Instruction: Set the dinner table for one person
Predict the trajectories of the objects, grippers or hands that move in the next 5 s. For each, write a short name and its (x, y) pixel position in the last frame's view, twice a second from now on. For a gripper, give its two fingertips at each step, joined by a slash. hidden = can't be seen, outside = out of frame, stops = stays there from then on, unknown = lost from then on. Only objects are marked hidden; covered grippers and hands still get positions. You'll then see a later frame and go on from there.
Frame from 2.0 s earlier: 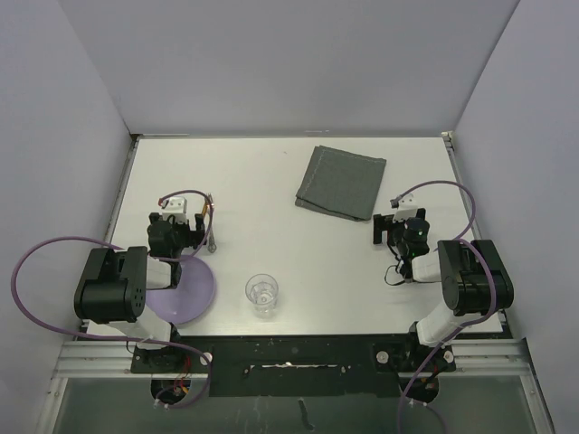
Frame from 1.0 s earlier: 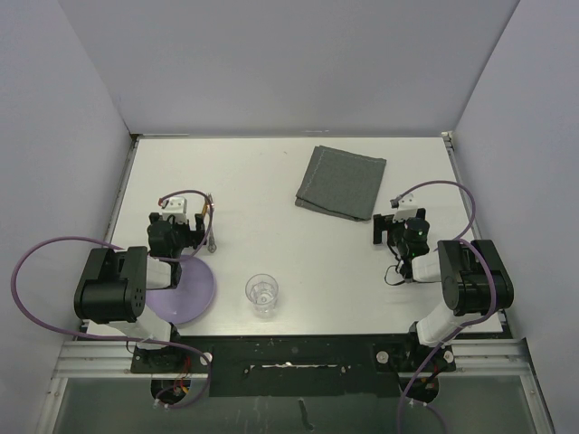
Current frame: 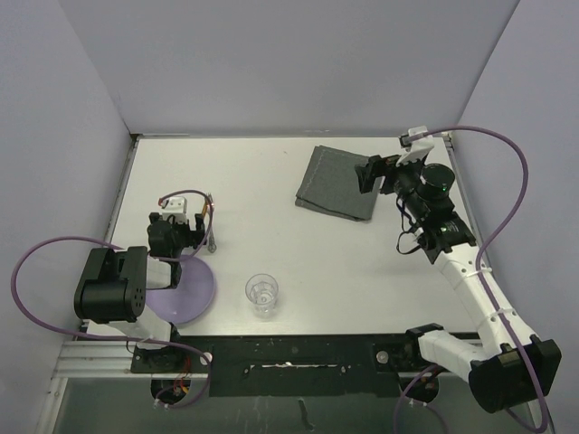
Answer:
robot's left gripper: (174, 223)/(203, 224) (174, 222)/(204, 224) (174, 223)/(203, 224) (174, 222)/(204, 224) (173, 224)/(203, 224) (155, 187)/(182, 175) (188, 185)/(197, 175) (208, 180)/(211, 182) (204, 172)/(218, 172) (202, 189)/(221, 185) (200, 198)/(220, 193)
robot's right gripper: (357, 165)/(391, 157) (345, 171)/(375, 163) (353, 157)/(386, 153) (356, 146)/(391, 141) (360, 147)/(394, 142) (352, 154)/(387, 148) (349, 154)/(385, 147) (350, 153)/(387, 145) (359, 139)/(392, 134) (361, 161)/(391, 157) (364, 167)/(392, 167)

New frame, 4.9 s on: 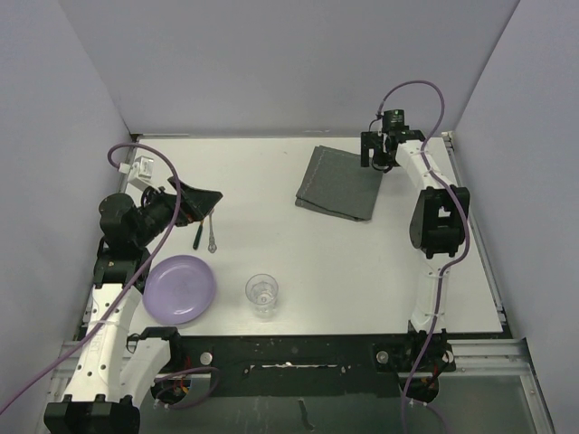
dark grey cloth placemat: (341, 183) (341, 183) (339, 183) (333, 185) (338, 182) (323, 188) (318, 202) stops
robot's left gripper: (200, 197)/(220, 192) (198, 202)/(219, 196) (195, 204)/(217, 198) (212, 225)/(229, 212) (229, 226)/(247, 214) (240, 222)/(252, 207) (249, 206)/(260, 194) (277, 222)/(291, 209) (272, 233)/(288, 218) (278, 234)/(292, 221) (285, 221)/(296, 213)
robot's right gripper: (365, 165)/(393, 165) (360, 178)/(386, 179) (371, 182)/(373, 182) (349, 144)/(351, 143) (348, 138)/(351, 137) (326, 151)/(328, 151) (298, 187)/(326, 179) (316, 167)/(348, 158) (329, 170)/(363, 161) (332, 173)/(366, 164) (332, 176)/(366, 167)

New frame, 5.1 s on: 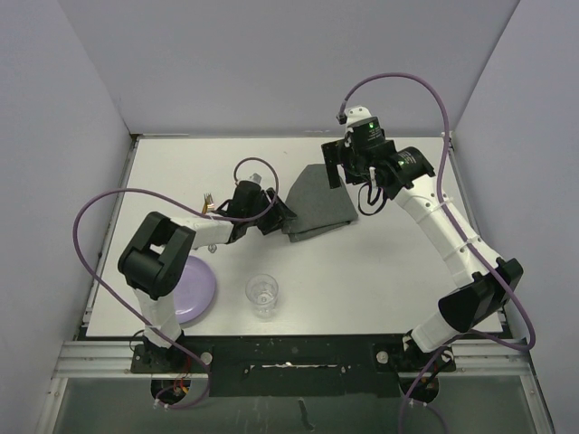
dark grey cloth placemat: (318, 204) (318, 204) (313, 198) (292, 183) (292, 197) (259, 183) (253, 199) (288, 193) (317, 176) (306, 179) (281, 197)
robot's left gripper: (285, 224)/(296, 216) (292, 221)/(293, 221) (302, 148)/(304, 148) (309, 82)/(311, 82) (294, 123)/(296, 123) (230, 112)/(232, 112) (236, 145)/(238, 145) (308, 116)/(310, 116) (334, 112)/(335, 112) (249, 93)/(250, 93) (226, 176)/(252, 165)
robot's right gripper: (333, 177)/(367, 167) (334, 179)/(368, 169) (343, 211)/(374, 204) (341, 223)/(371, 217) (343, 216)/(372, 213) (338, 202)/(366, 200) (338, 202)/(366, 200) (361, 196)/(390, 198) (381, 197)/(410, 203) (376, 197)/(405, 203) (366, 200)/(394, 204)

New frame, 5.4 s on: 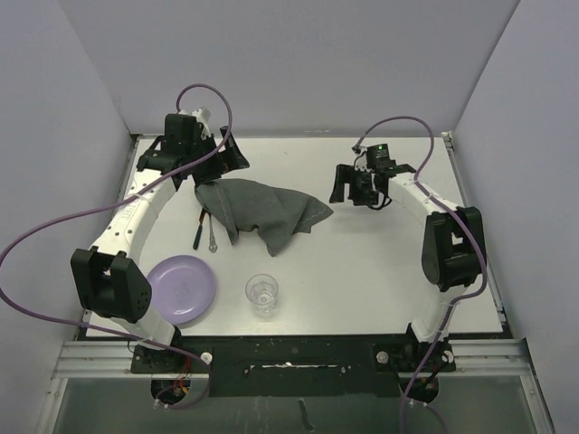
dark grey cloth placemat: (262, 210) (262, 210) (262, 210) (262, 210) (273, 205) (320, 190) (360, 226) (360, 225) (362, 222) stops
silver fork: (211, 222) (211, 222) (211, 222) (211, 222) (213, 222) (223, 221) stops
gold knife with dark green handle: (201, 223) (201, 223) (201, 223) (201, 223) (204, 222) (219, 218) stops
robot's left gripper: (221, 174)/(248, 163) (209, 173)/(237, 161) (197, 173)/(225, 161) (183, 183)/(211, 168) (183, 187)/(209, 172) (183, 184)/(209, 169) (201, 187)/(222, 170) (208, 182)/(227, 165) (209, 180)/(228, 164) (236, 181)/(252, 172) (280, 200)/(292, 192)
robot's right gripper: (330, 201)/(353, 203) (317, 200)/(338, 201) (315, 209)/(331, 210) (315, 208)/(316, 208) (332, 186)/(334, 185) (345, 119)/(348, 118) (357, 134)/(360, 133) (383, 122)/(385, 121) (407, 107)/(410, 107) (408, 156)/(409, 156) (420, 180)/(432, 177)

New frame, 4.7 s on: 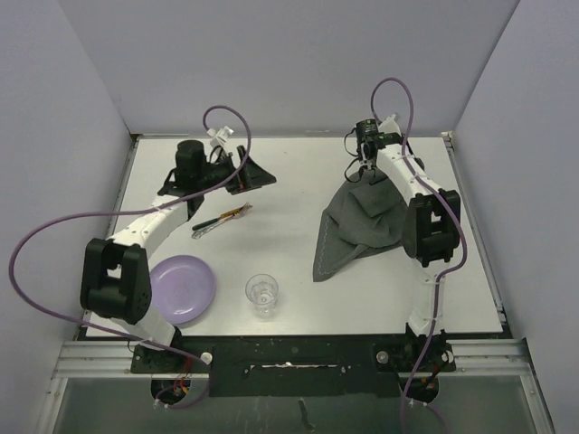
dark grey cloth placemat: (366, 222) (366, 222) (366, 222) (366, 222) (366, 222) (361, 221) (354, 220) (327, 221) (301, 228) stops
robot's left gripper: (261, 184)/(275, 178) (291, 197)/(302, 192) (288, 200)/(298, 197) (218, 166)/(245, 164) (212, 178)/(241, 173) (211, 180)/(240, 175) (211, 182)/(240, 177) (205, 184)/(235, 179) (199, 184)/(229, 178) (202, 188)/(229, 178) (209, 193)/(234, 182)
robot's right gripper: (420, 169)/(422, 168) (396, 178)/(419, 172) (352, 187)/(377, 182) (306, 228)/(323, 221) (308, 243)/(327, 237) (318, 238)/(334, 235) (308, 226)/(310, 225) (266, 210)/(267, 210) (255, 212)/(273, 205) (319, 178)/(343, 176) (369, 216)/(390, 219)

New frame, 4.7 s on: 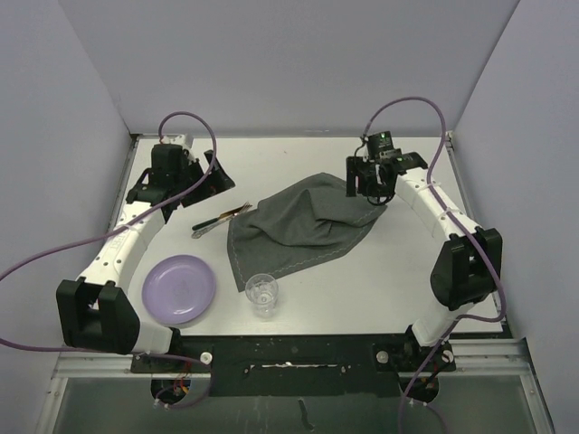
silver fork: (223, 221) (223, 221) (223, 221) (223, 221) (220, 216) (212, 204) (208, 198) stops
gold knife with dark green handle: (219, 218) (219, 218) (219, 218) (219, 218) (217, 214) (210, 201) (206, 194) stops
robot's left gripper: (207, 194)/(233, 183) (209, 201)/(230, 190) (214, 221)/(232, 204) (223, 226)/(239, 208) (225, 220)/(239, 202) (214, 208)/(229, 191) (199, 201)/(214, 184) (201, 199)/(218, 183) (241, 181)/(242, 180) (259, 178)/(260, 177) (253, 189)/(253, 188)
robot's right gripper: (349, 195)/(372, 195) (367, 213)/(387, 216) stops

